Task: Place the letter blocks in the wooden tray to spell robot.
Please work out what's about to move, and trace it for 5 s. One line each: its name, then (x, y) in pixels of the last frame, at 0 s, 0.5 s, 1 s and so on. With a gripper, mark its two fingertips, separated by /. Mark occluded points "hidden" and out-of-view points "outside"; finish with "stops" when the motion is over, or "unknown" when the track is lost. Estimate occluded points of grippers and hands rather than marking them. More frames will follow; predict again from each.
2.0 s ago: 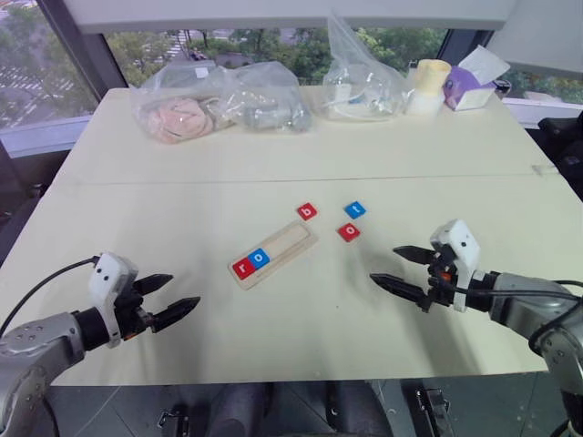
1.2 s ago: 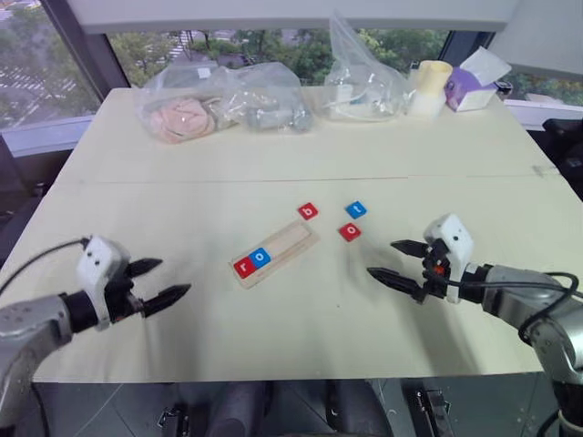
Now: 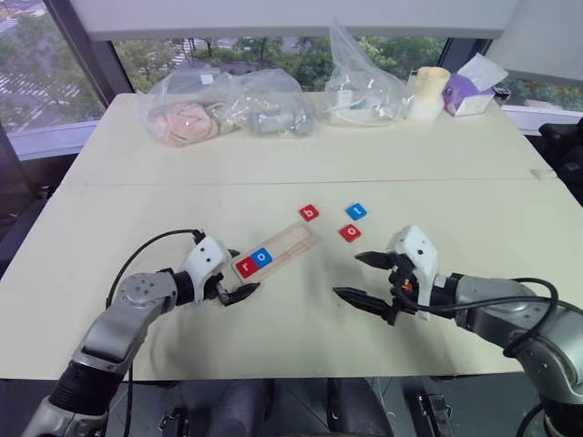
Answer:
wooden tray: (275, 255) (277, 256) (284, 260) (293, 264) (297, 263) (301, 262) (300, 262) (297, 262) stops
red letter r block: (247, 267) (249, 267) (257, 264) (263, 260) (267, 259) (272, 259) (269, 258) stops
blue letter o block: (261, 258) (264, 258) (273, 259) (282, 260) (286, 259) (290, 259) (288, 258) stops
red letter b block: (309, 213) (309, 213) (309, 213) (308, 213) (304, 212) (301, 211) (328, 213) (375, 215) (414, 228) (402, 256) (405, 259)
red letter o block: (350, 233) (350, 233) (350, 233) (348, 233) (345, 232) (341, 231) (338, 231) stops
blue letter t block: (356, 212) (356, 212) (356, 212) (356, 212) hidden hidden hidden hidden (339, 207) stops
left gripper: (240, 253)/(261, 283) (245, 255)/(264, 285) (253, 253)/(263, 284) (254, 241)/(257, 276) (235, 231)/(248, 262) (217, 220)/(238, 249) (222, 219)/(246, 248) (247, 227)/(269, 260) (271, 229)/(291, 267) (265, 234)/(283, 270) (255, 248)/(266, 288)
right gripper: (354, 257)/(332, 289) (357, 254)/(335, 285) (369, 252)/(345, 281) (373, 244)/(347, 268) (343, 222)/(318, 241) (313, 200)/(289, 213) (334, 207)/(314, 212) (383, 213)/(363, 216) (424, 229)/(404, 229) (418, 246)/(392, 247) (441, 219)/(399, 228)

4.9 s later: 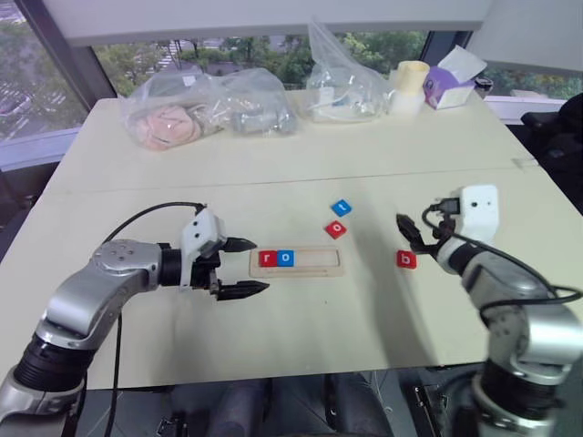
red letter b block: (405, 259) (405, 259) (405, 261) (332, 237) (308, 253) (301, 254) (303, 258) stops
left gripper: (258, 246)/(270, 285) (245, 255)/(253, 298) (229, 262)/(239, 304) (228, 255)/(239, 296) (232, 256)/(244, 296) (235, 257)/(248, 297) (236, 255)/(249, 294) (237, 255)/(250, 294) (238, 255)/(252, 294) (241, 253)/(254, 291) (243, 250)/(257, 287)
right gripper: (446, 211)/(397, 214) (418, 250)/(405, 282) (407, 254)/(403, 271) (334, 227)/(332, 247) (308, 243)/(309, 262) (300, 244)/(301, 264) (300, 213)/(296, 246) (301, 225)/(294, 262) (301, 241)/(293, 278) (301, 240)/(291, 277) (307, 240)/(293, 274)

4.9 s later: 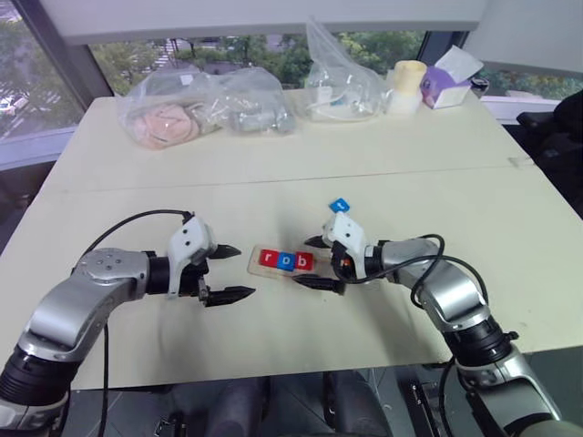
red letter o block: hidden hidden hidden (333, 229) (360, 223) (389, 243) (396, 259) (396, 259) (391, 257) (378, 252) (349, 257)
left gripper: (242, 252)/(256, 290) (246, 239)/(262, 275) (249, 226)/(268, 260) (251, 217)/(271, 249) (253, 225)/(272, 258) (272, 232)/(287, 269) (274, 241)/(287, 280) (260, 252)/(271, 292) (251, 257)/(263, 298) (247, 259)/(259, 300) (247, 263)/(260, 303)
right gripper: (303, 242)/(291, 278) (321, 231)/(300, 259) (338, 220)/(310, 241) (348, 214)/(318, 227) (368, 217)/(347, 223) (399, 243)/(378, 244) (409, 255)/(390, 266) (413, 247)/(398, 274) (401, 243)/(393, 276) (383, 242)/(376, 264) (352, 248)/(346, 266)

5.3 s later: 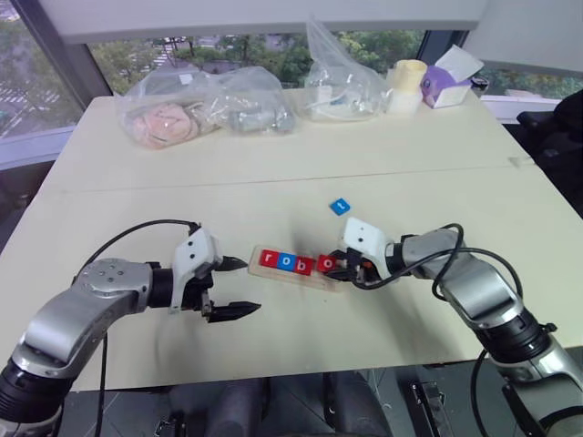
blue letter t block: (339, 207) (339, 207) (339, 207) (339, 207) (337, 207) (336, 207) (349, 201) (380, 219) (382, 258) (377, 268) (369, 267)
left gripper: (249, 265)/(261, 305) (249, 263)/(262, 303) (249, 263)/(263, 302) (250, 263)/(264, 303) (244, 240)/(262, 275) (238, 216)/(260, 247) (239, 211)/(263, 241) (263, 219)/(283, 254) (274, 220)/(291, 256) (266, 224)/(280, 262) (255, 245)/(267, 287)
right gripper: (329, 255)/(322, 273) (327, 256)/(318, 280) (324, 258)/(312, 290) (319, 260)/(304, 299) (329, 233)/(312, 262) (340, 206)/(320, 226) (356, 195)/(338, 204) (390, 217)/(370, 220) (405, 241)/(375, 242) (421, 222)/(377, 229) (398, 236)/(370, 248)

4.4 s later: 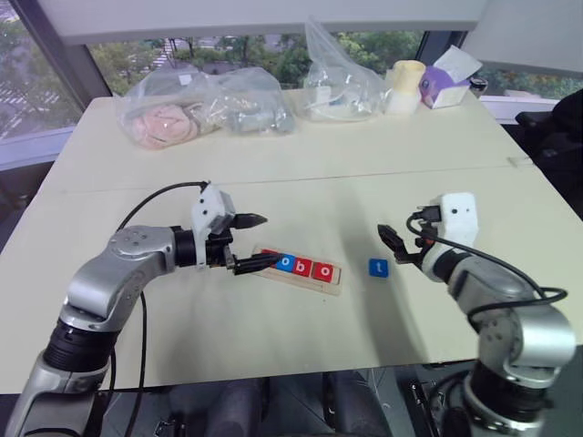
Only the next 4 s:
blue letter t block: (378, 268) (371, 267) (363, 267) (351, 268) (345, 277) (339, 273) (336, 272) (333, 273) (331, 273)
left gripper: (268, 220)/(283, 257) (257, 241)/(269, 282) (246, 262)/(255, 307) (237, 279)/(244, 327) (238, 278)/(246, 325) (240, 277)/(248, 322) (238, 265)/(250, 307) (237, 251)/(252, 289) (225, 231)/(246, 260)
right gripper: (425, 219)/(378, 225) (403, 233)/(371, 244) (381, 247)/(364, 263) (356, 259)/(353, 280) (351, 267)/(348, 287) (344, 263)/(342, 283) (347, 245)/(338, 268) (352, 223)/(336, 250) (373, 197)/(346, 221)

